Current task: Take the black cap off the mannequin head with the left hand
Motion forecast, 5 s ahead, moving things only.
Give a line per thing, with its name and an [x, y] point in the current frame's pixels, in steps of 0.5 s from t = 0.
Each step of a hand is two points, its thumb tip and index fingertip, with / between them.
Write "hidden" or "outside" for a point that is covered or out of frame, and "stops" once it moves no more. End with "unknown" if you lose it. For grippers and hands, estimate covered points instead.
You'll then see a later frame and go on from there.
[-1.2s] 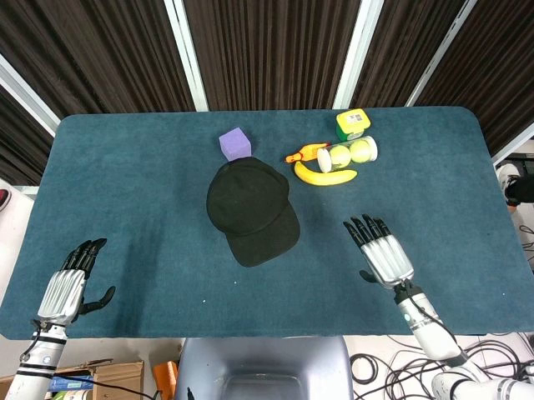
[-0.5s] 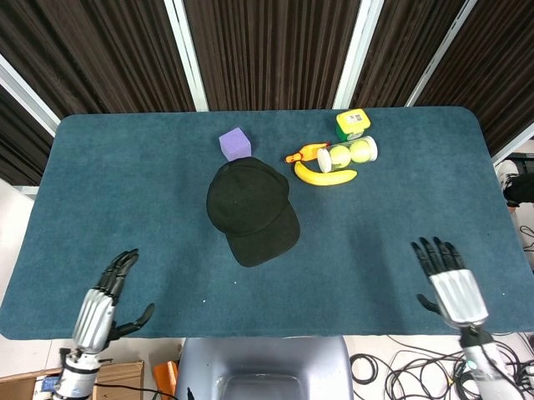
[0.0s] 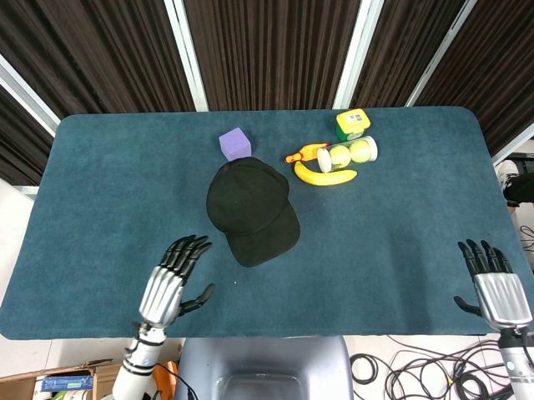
black baseball cap: [252, 210] [252, 210] [252, 210] [250, 209] [249, 209] [250, 209] [245, 197] [216, 175] [171, 149] [126, 198] [120, 230]
left robot hand: [213, 285]/[211, 243] [239, 273]/[241, 238] [259, 267]/[264, 234] [258, 264]/[263, 232] [252, 260]/[258, 239] [250, 256]/[258, 244] [239, 241]/[247, 231] [209, 218]/[216, 208] [167, 193]/[173, 181] [135, 231]/[140, 217] [140, 262]/[144, 241]
right robot hand: [455, 298]/[459, 242] [456, 296]/[461, 241] [456, 296]/[461, 242] [457, 296]/[461, 242] [456, 299]/[459, 244] [456, 301]/[457, 246] [456, 302]/[458, 247] [455, 302]/[457, 248] [454, 302]/[456, 248] [450, 306]/[450, 250] [451, 307]/[451, 251]

